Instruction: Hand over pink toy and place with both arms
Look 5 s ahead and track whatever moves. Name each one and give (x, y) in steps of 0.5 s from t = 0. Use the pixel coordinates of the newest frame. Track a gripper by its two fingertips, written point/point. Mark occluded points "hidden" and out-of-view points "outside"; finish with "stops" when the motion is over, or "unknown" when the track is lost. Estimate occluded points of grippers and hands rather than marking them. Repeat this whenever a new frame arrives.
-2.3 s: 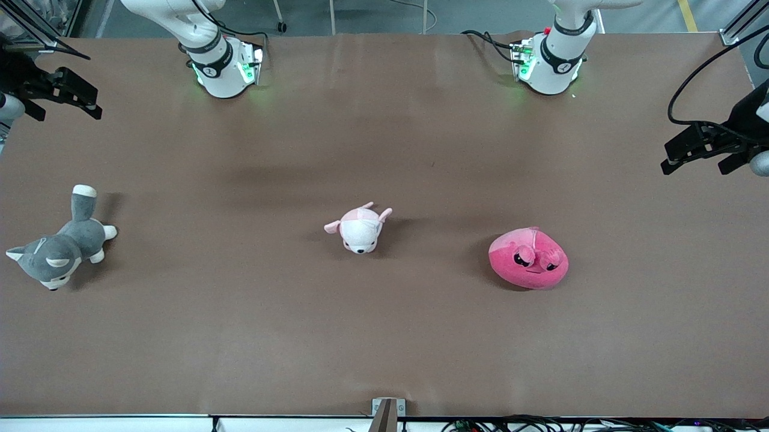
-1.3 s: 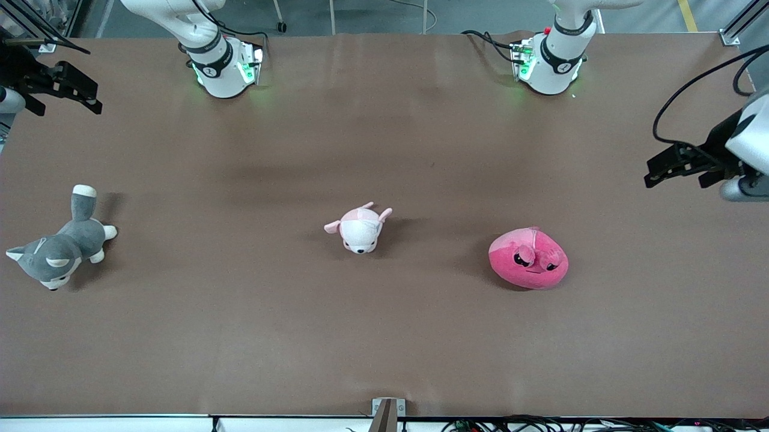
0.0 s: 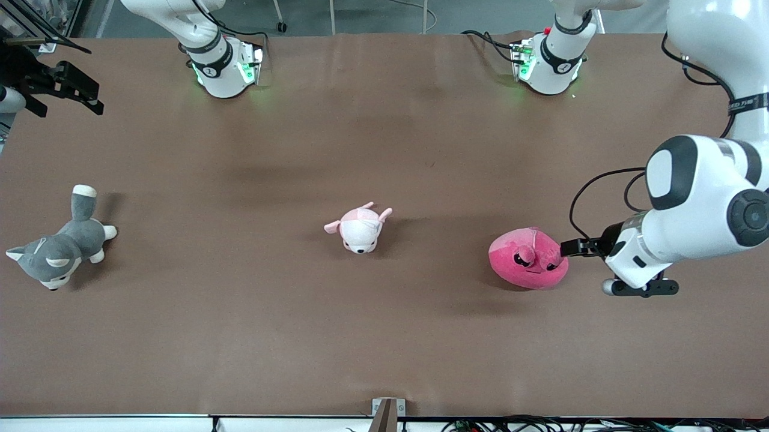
round bright pink plush toy: (529, 258) (529, 258) (529, 258) (529, 258) (526, 264) (506, 265) (433, 256) (360, 247) (329, 225) (297, 204) (268, 184)
robot's left gripper: (563, 253)/(599, 252) (548, 259)/(581, 259) (541, 261)/(574, 261) (541, 262)/(562, 261) (544, 261)/(549, 261) (532, 265)/(537, 264) (462, 250)/(467, 250) (374, 228)/(379, 228) (314, 190)/(320, 190) (282, 167)/(287, 168) (261, 160)/(266, 161)
robot's right gripper: (48, 112)/(100, 110) (45, 113)/(97, 111) (45, 113)/(97, 111) (43, 112)/(95, 111) (33, 110)/(87, 110) (32, 115)/(86, 113) (33, 116)/(85, 115) (34, 115)/(85, 114) (42, 159)/(88, 161) (77, 189)/(116, 195) (164, 170)/(197, 192)

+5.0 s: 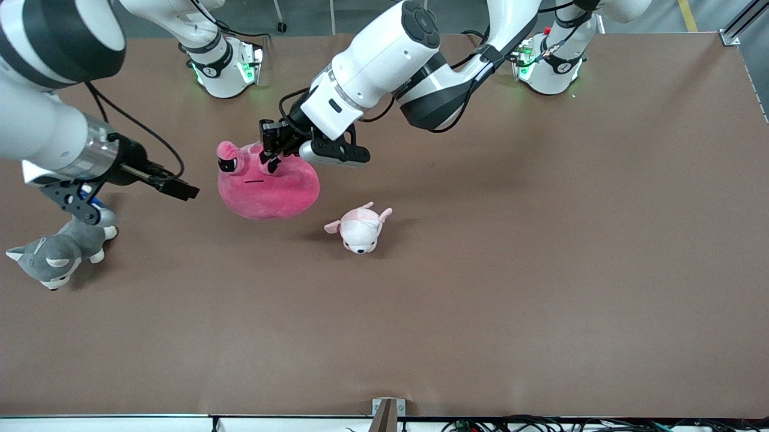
round bright pink plush toy: (268, 184) (267, 186) (267, 187) (268, 187) (269, 186) (266, 188) (234, 194) (220, 209) (215, 218) (214, 220) (212, 224)
robot's left gripper: (261, 160)/(267, 161) (262, 163)/(267, 164) (262, 163)/(267, 164) (263, 164)/(268, 164) (263, 165)/(268, 165) (261, 166)/(268, 167) (242, 148)/(281, 156) (316, 127)/(364, 136) (468, 89)/(520, 99) (579, 111)/(632, 119) (604, 150)/(656, 153)
robot's right gripper: (160, 172)/(194, 193) (197, 154)/(222, 186) (207, 145)/(228, 180) (220, 142)/(242, 175) (229, 153)/(239, 168) (229, 160)/(233, 165) (204, 168)/(208, 172) (177, 196)/(179, 199) (187, 202)/(190, 205) (190, 210)/(192, 212) (179, 212)/(196, 226)

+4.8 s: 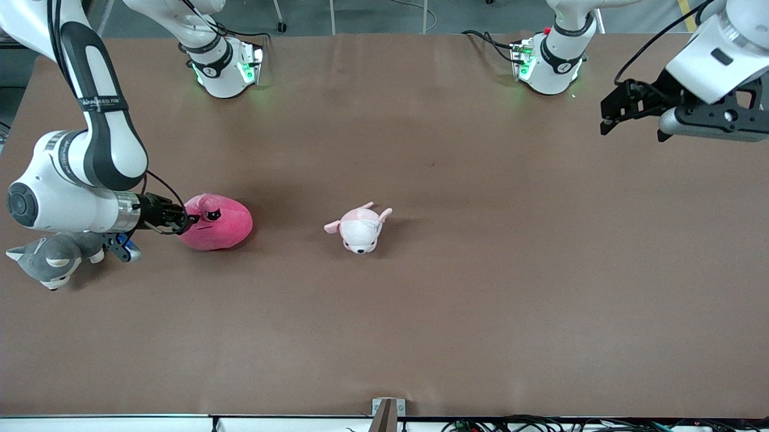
robot's left gripper: (603, 132)/(656, 138) (614, 171)/(664, 173) (615, 177)/(664, 179) (637, 178)/(688, 178) (644, 177)/(697, 177) (648, 177)/(700, 176) (651, 178)/(703, 176) (652, 177)/(705, 176) (655, 168)/(707, 166) (656, 157)/(709, 155) (658, 155)/(712, 153)
robot's right gripper: (189, 212)/(196, 219) (159, 214)/(184, 233) (108, 221)/(144, 229) (61, 196)/(106, 199) (36, 184)/(85, 186) (50, 174)/(99, 175) (53, 168)/(101, 170) (50, 155)/(99, 157) (37, 140)/(86, 142) (31, 127)/(81, 129) (38, 127)/(87, 129)

